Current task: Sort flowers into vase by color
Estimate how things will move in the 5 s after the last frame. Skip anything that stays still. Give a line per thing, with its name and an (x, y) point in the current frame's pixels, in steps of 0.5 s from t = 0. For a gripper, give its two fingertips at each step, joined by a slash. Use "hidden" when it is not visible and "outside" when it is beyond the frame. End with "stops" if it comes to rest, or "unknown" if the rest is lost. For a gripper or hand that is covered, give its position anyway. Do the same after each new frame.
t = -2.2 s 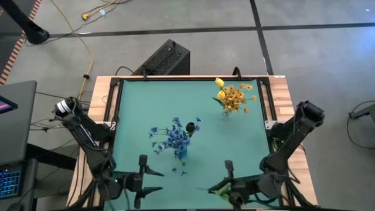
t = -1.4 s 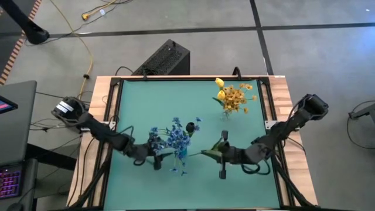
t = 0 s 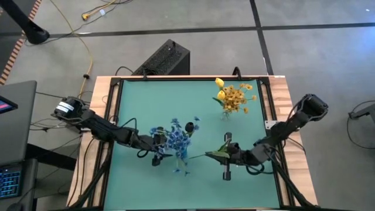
black tulip with green leaves: (212, 154) (209, 151) (205, 149) (202, 146) (199, 143) (197, 144) (192, 145) (190, 145) (188, 143) (186, 144) (185, 146)
teal vase with blue flowers: (177, 143) (177, 143) (178, 142) (176, 141) (173, 139) (173, 138) (173, 135) (176, 142) stops
robot's left gripper: (173, 143)/(173, 155) (175, 140)/(175, 154) (177, 139)/(177, 152) (179, 139)/(178, 153) (179, 137)/(178, 151) (179, 137)/(178, 151) (183, 141)/(182, 155) (184, 146)/(184, 155) stops
robot's right gripper: (206, 154)/(206, 153) (202, 153)/(202, 153) (196, 147)/(197, 147) (195, 144)/(195, 144) (192, 141)/(193, 141) (190, 142)/(190, 142) (187, 145)/(187, 144) (187, 144)/(187, 144) (184, 140)/(185, 139) (181, 144)/(181, 144) (180, 145)/(180, 145)

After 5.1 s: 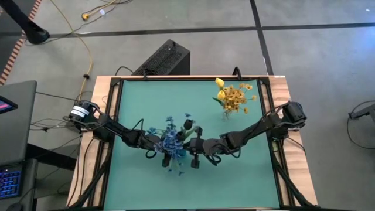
robot's left gripper: (184, 146)/(183, 155) (184, 146)/(183, 156) (184, 147)/(183, 157) (182, 144)/(179, 158) (172, 140)/(169, 155) (156, 133)/(154, 148) (147, 119)/(148, 134) (146, 116)/(146, 131) (145, 114)/(147, 128) (146, 117)/(147, 125) (147, 123)/(147, 124)
robot's right gripper: (180, 146)/(180, 145) (180, 152)/(181, 144) (187, 158)/(188, 144) (189, 161)/(189, 147) (190, 160)/(191, 147) (193, 159)/(194, 146) (202, 147)/(203, 135) (210, 131)/(212, 121) (218, 125)/(219, 121) (224, 123)/(224, 123) (229, 129)/(229, 129)

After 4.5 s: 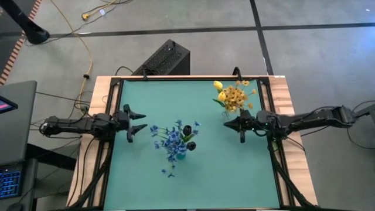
robot's left gripper: (146, 117)/(147, 125) (147, 123)/(147, 124) stops
robot's right gripper: (224, 123)/(224, 123) (229, 129)/(229, 129) stops

